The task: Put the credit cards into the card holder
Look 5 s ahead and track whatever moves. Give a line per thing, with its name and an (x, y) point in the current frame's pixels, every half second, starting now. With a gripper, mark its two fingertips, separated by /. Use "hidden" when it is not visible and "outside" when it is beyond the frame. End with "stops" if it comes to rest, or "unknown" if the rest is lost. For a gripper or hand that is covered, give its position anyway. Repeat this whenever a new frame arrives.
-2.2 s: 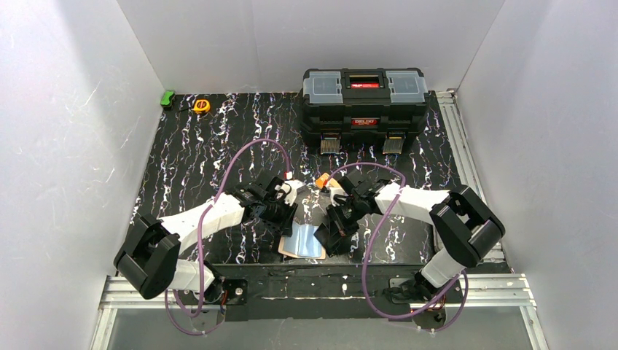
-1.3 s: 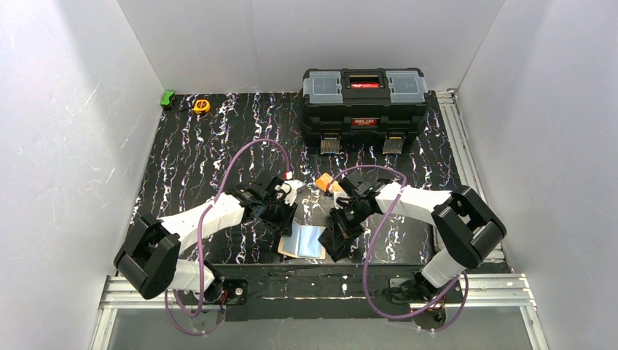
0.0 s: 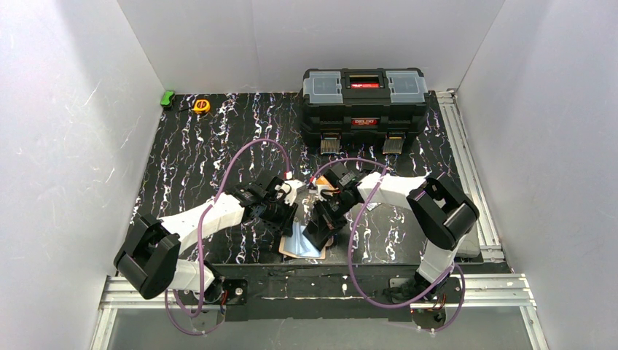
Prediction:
black credit card: (315, 237) (322, 239) (319, 238) (315, 238) (311, 238) (310, 238) (313, 239) (319, 242) (316, 246) (314, 243) (302, 240)

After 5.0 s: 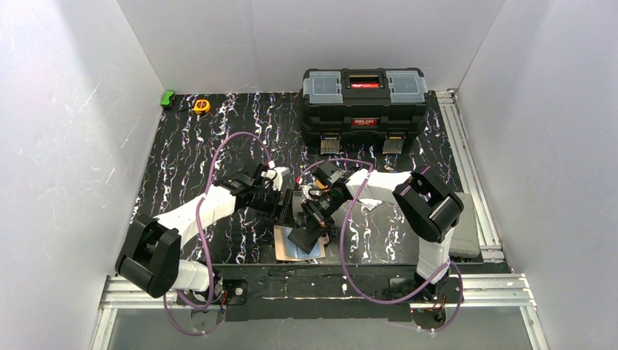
tan card holder with blue sleeves: (299, 243) (300, 244) (304, 244) (307, 234) (307, 228) (306, 229) (306, 226) (306, 220) (310, 211) (313, 202) (317, 185)
black credit card: (302, 240) (302, 241) (304, 241) (307, 243) (312, 241) (312, 237) (314, 230) (319, 216) (323, 207) (328, 198) (334, 183)
left gripper: (286, 225)/(292, 226) (283, 232)/(289, 234) (284, 234)/(290, 236) (288, 223)/(293, 225) (293, 222)/(298, 224) (289, 232)/(294, 234) (284, 231)/(288, 233) (283, 225)/(287, 227) (287, 216)/(292, 217) (291, 207)/(296, 208) (296, 192)/(300, 192)
right gripper: (308, 238)/(312, 241) (307, 238)/(311, 241) (309, 239)/(313, 242) (313, 242)/(316, 244) (317, 240)/(321, 243) (318, 237)/(322, 240) (318, 232)/(322, 234) (321, 222)/(325, 225) (326, 213)/(329, 216) (330, 204)/(333, 207) (336, 189)/(337, 192)

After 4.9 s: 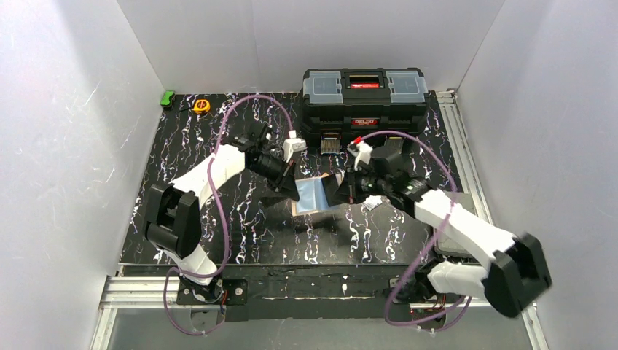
tan card holder with blue sleeves: (316, 194) (320, 158) (323, 161) (329, 163) (329, 162) (330, 161) (329, 161) (327, 163) (325, 165) (324, 171) (323, 176)
black credit card: (331, 190) (344, 159) (342, 155) (339, 153) (336, 154) (334, 158) (333, 162) (331, 164) (329, 166) (328, 173) (326, 178)
left gripper: (295, 199)/(299, 200) (300, 173)/(303, 171) (302, 177)/(305, 174) (304, 178)/(307, 175) (305, 177)/(308, 174) (305, 176)/(308, 174) (305, 177)/(308, 174) (304, 178)/(306, 175) (302, 180)/(305, 177) (301, 185)/(304, 182) (300, 190)/(302, 187)
right gripper: (334, 196)/(336, 199) (340, 166)/(341, 169) (336, 164)/(337, 166) (332, 162)/(333, 165) (330, 162)/(331, 165) (328, 167)/(329, 170) (328, 172)/(329, 175) (327, 173)/(328, 176) (326, 175)/(326, 178) (325, 181)/(326, 184) (324, 187)/(325, 190)

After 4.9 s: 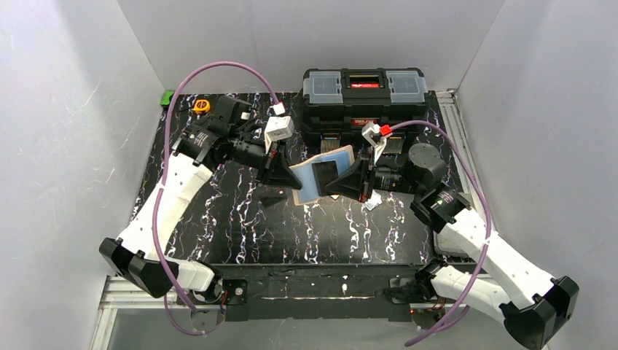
tan card holder with blue sleeves: (323, 175) (320, 178) (318, 184) (317, 185) (317, 185) (316, 198) (314, 219) (313, 234) stops
black credit card: (326, 178) (324, 179) (321, 185) (320, 186) (320, 186) (318, 198) (316, 217) (314, 231) stops
left gripper: (299, 189)/(302, 187) (300, 192)/(303, 189) (305, 199)/(308, 195) (307, 195)/(310, 191) (309, 191)/(313, 187) (310, 201)/(314, 197) (309, 219)/(313, 214) (310, 232)/(314, 227) (313, 230)/(317, 226) (289, 220)/(296, 218) (292, 228)/(298, 220)
right gripper: (324, 187)/(325, 189) (322, 188)/(323, 190) (320, 194)/(321, 197) (318, 194)/(319, 197) (317, 194)/(318, 197) (320, 199)/(322, 202) (326, 208)/(329, 210) (329, 216)/(333, 219) (326, 225)/(330, 228) (322, 230)/(325, 232) (323, 236)/(326, 237)

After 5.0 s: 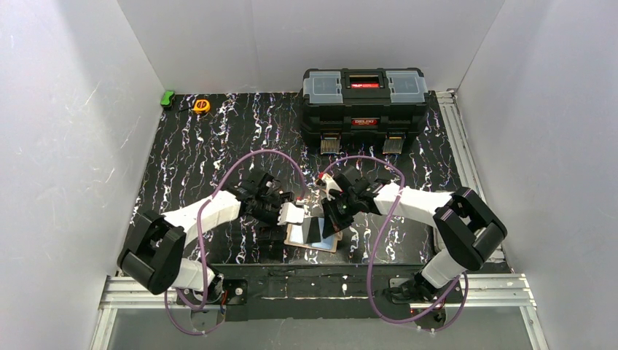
right gripper: (323, 236)/(326, 237) (323, 240)/(326, 241) (316, 242)/(320, 243) (309, 240)/(312, 242) (310, 235)/(314, 236) (311, 229)/(315, 231) (311, 228)/(315, 229) stops

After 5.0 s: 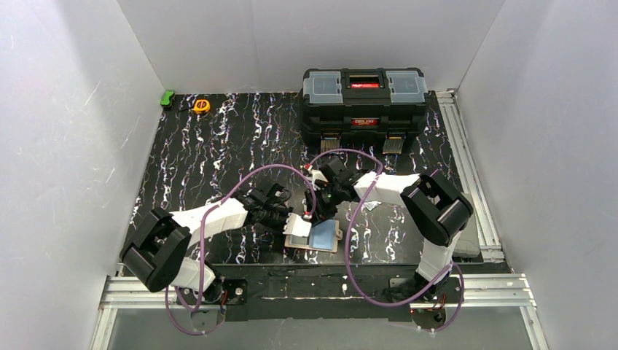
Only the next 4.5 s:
left gripper: (299, 236)/(305, 228) (298, 233)/(304, 225) (292, 218)/(296, 209) (283, 206)/(293, 195) (277, 198)/(295, 187) (291, 197)/(303, 187) (304, 197)/(310, 186) (310, 198)/(314, 188) (311, 202)/(314, 192) (311, 205)/(315, 196)
right gripper: (310, 224)/(314, 225) (311, 224)/(316, 225) (320, 193)/(332, 194) (334, 174)/(351, 176) (348, 170)/(366, 173) (345, 175)/(360, 178) (342, 180)/(354, 183) (337, 184)/(349, 189) (330, 188)/(344, 195) (323, 191)/(339, 202)

